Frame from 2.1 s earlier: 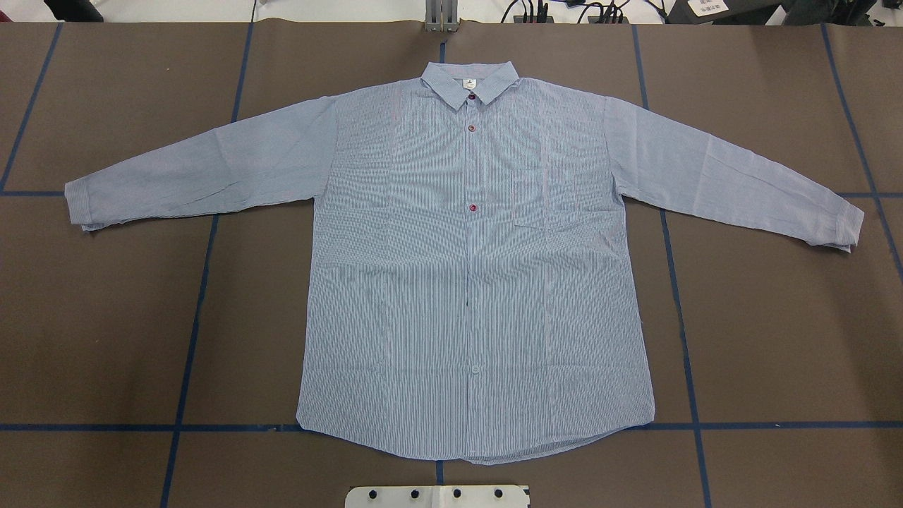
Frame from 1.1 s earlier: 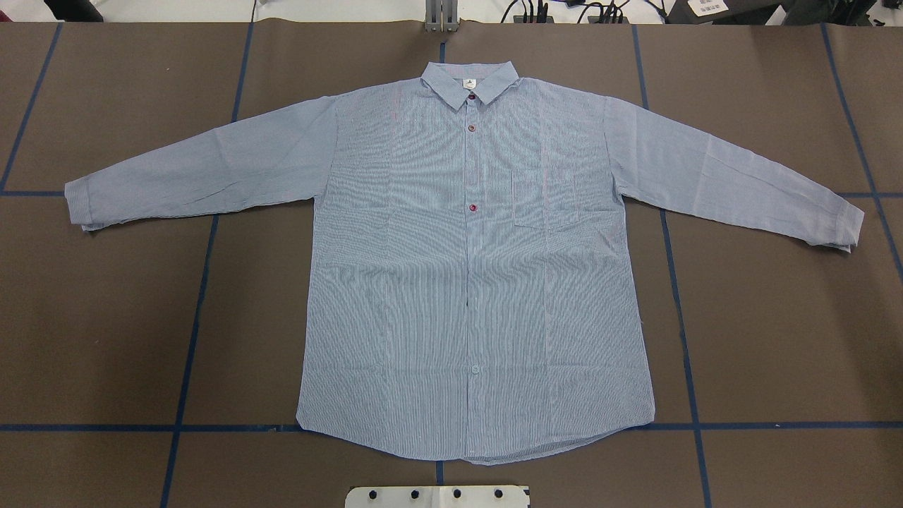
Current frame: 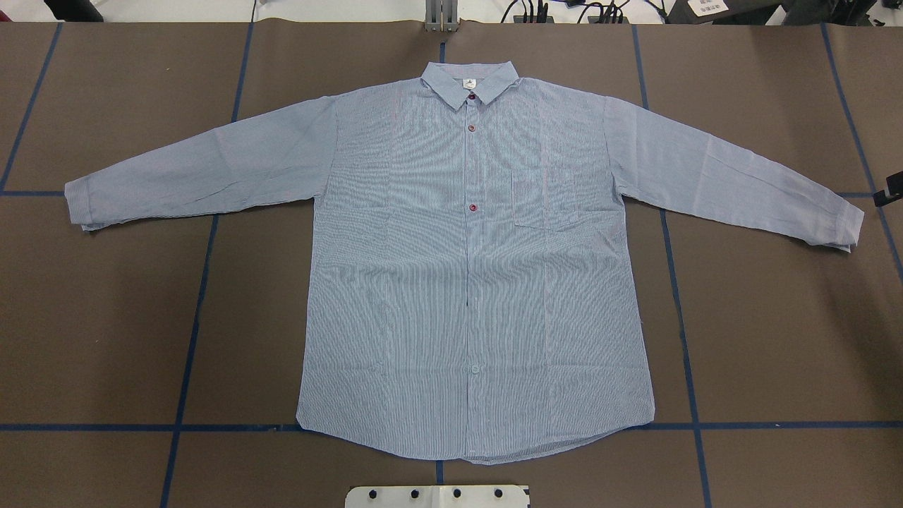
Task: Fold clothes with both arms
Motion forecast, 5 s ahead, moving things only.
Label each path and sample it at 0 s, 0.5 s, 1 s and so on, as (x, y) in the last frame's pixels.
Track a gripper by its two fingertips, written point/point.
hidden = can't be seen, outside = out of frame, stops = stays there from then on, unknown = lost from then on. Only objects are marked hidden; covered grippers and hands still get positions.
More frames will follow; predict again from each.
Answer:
robot's right gripper: (880, 202)/outside (854, 217)/(899, 224) (837, 229)/(880, 235) (834, 236)/(873, 241) (828, 239)/(862, 243) (833, 241)/(856, 244) (836, 240)/(860, 243) (843, 231)/(868, 234) stops

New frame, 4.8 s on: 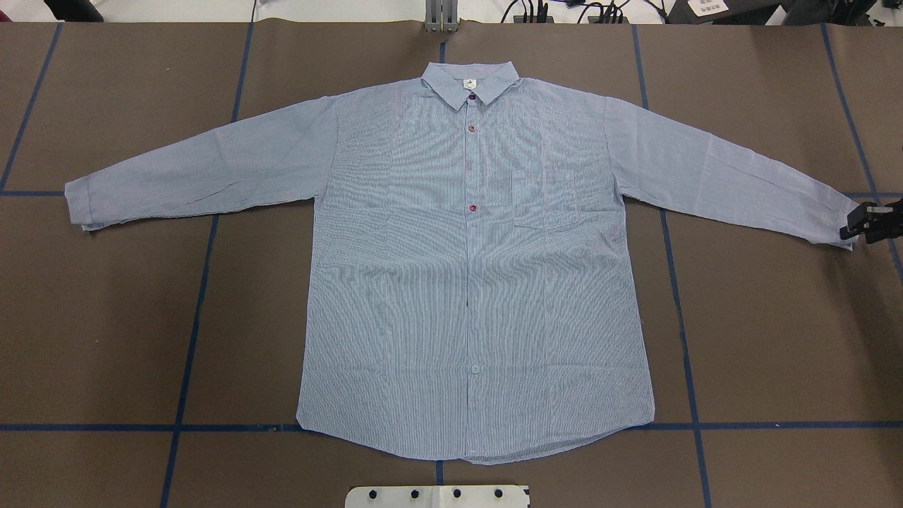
blue striped shirt: (470, 254) (470, 254) (470, 254) (470, 254) (470, 254) (470, 253) (459, 255) (449, 257) (443, 260) stops
robot's right gripper: (844, 234)/(868, 238) (844, 236)/(867, 239) (843, 235)/(863, 238) (846, 236)/(857, 238) (848, 232)/(849, 232) (837, 198)/(838, 198) (727, 131)/(727, 131) (566, 98)/(567, 98) (493, 82)/(493, 82) (444, 109)/(444, 109) (407, 163)/(407, 163)

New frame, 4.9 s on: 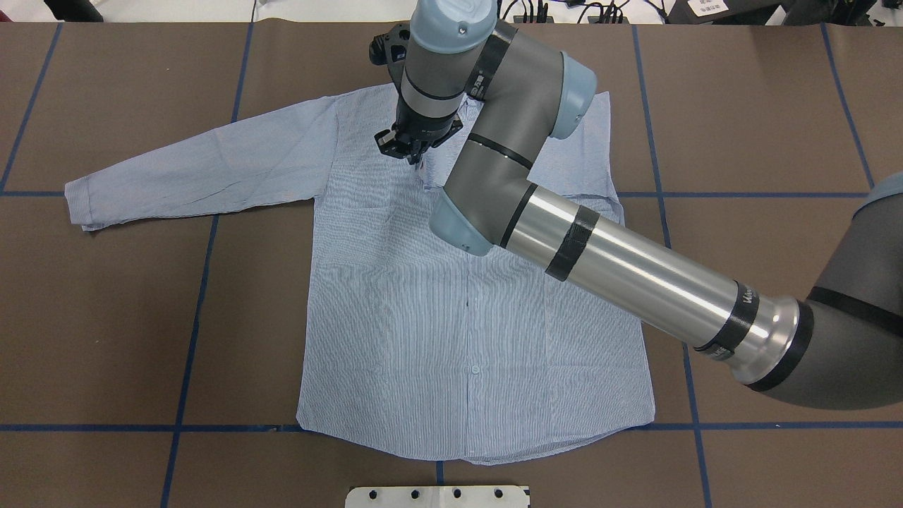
robot's left gripper: outside outside outside outside outside/(45, 179) (44, 208)/(84, 195) (56, 208)/(86, 198) (64, 207)/(82, 201) (66, 207)/(83, 201) stops
robot's right gripper: (410, 160)/(411, 160) (358, 178)/(380, 168) (333, 180)/(384, 163) (366, 164)/(423, 153) (443, 150)/(503, 143) (474, 149)/(536, 143) stops

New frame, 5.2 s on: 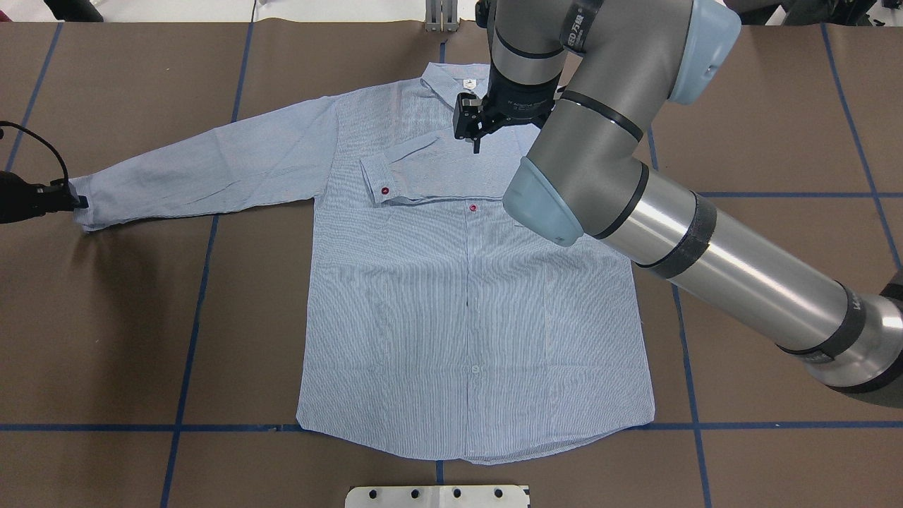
blue striped shirt: (442, 262) (442, 262) (445, 263) (449, 264) (460, 266) (470, 270) stops
robot's left gripper: (76, 206)/(85, 203) (81, 204)/(86, 202) (97, 193)/(97, 193) (152, 141)/(152, 141) (248, 95)/(249, 95) (353, 76)/(354, 76) (428, 62)/(428, 62) (463, 97)/(464, 97) (495, 152)/(495, 151) (534, 221)/(534, 221) (541, 243)/(567, 226)
robot's right gripper: (478, 149)/(540, 143) (480, 150)/(541, 144) (495, 151)/(557, 146) (569, 154)/(630, 150) (663, 163)/(724, 156) (713, 156)/(775, 148) (719, 156)/(781, 149) (720, 156)/(781, 150) (719, 156)/(781, 150) (715, 156)/(776, 150) (704, 161)/(764, 157)

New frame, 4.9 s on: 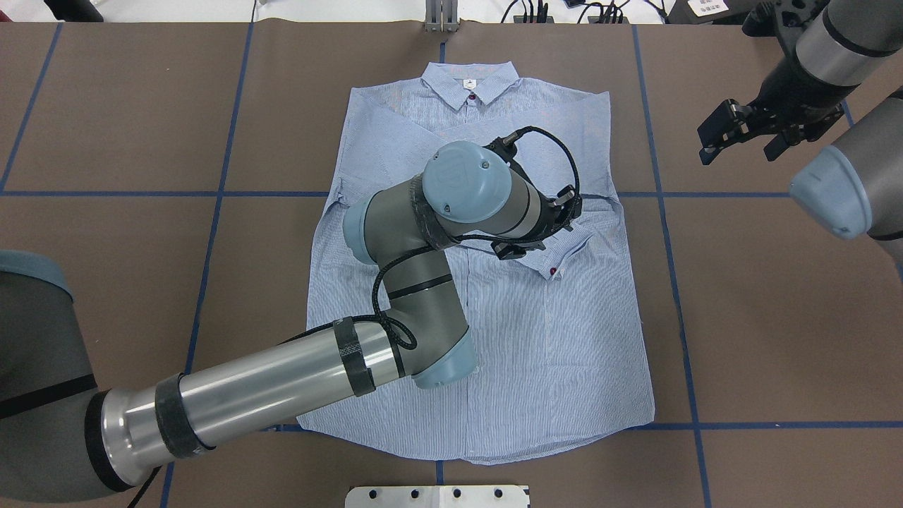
robot's left gripper: (543, 242)/(564, 227) (481, 243)/(530, 215) (366, 223)/(421, 202) (331, 219)/(388, 202) (330, 219)/(387, 202) (328, 219)/(385, 203) (327, 218)/(384, 201) (325, 216)/(382, 199) (317, 215)/(372, 197) (282, 275)/(335, 259) (293, 360)/(344, 342)
robot's right gripper: (705, 160)/(765, 156) (673, 188)/(732, 189) (640, 284)/(693, 285) (631, 352)/(684, 356) (614, 390)/(668, 395) (615, 410)/(664, 414) (630, 419)/(673, 423) (642, 424)/(656, 425) (645, 424)/(646, 424) (629, 420)/(629, 420) (612, 412)/(613, 412)

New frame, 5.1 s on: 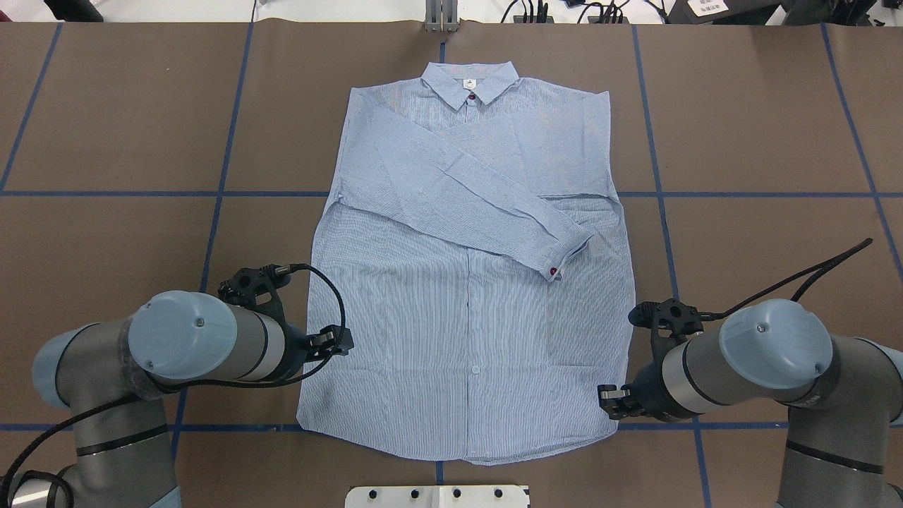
blue striped shirt: (474, 274) (474, 274) (474, 274) (474, 274) (474, 274) (474, 274) (474, 274) (474, 274) (473, 275) (471, 279) (459, 316)
robot's left gripper: (293, 366)/(343, 349) (290, 388)/(336, 372) (295, 396)/(326, 385) (297, 402)/(321, 393) (291, 404)/(316, 396) (290, 408)/(314, 400) (293, 411)/(315, 404) (303, 409)/(307, 408) (306, 408)/(307, 408) (294, 414)/(294, 414) (274, 472)/(274, 472)
robot's right gripper: (611, 411)/(612, 411) (609, 407)/(609, 407) (609, 403)/(609, 403) (610, 400)/(611, 400) (611, 400)/(611, 400) (611, 399)/(612, 399) (614, 397)/(614, 397) (614, 396)/(615, 396) (615, 395)/(616, 395) (623, 394)/(624, 394) (640, 447)/(641, 447)

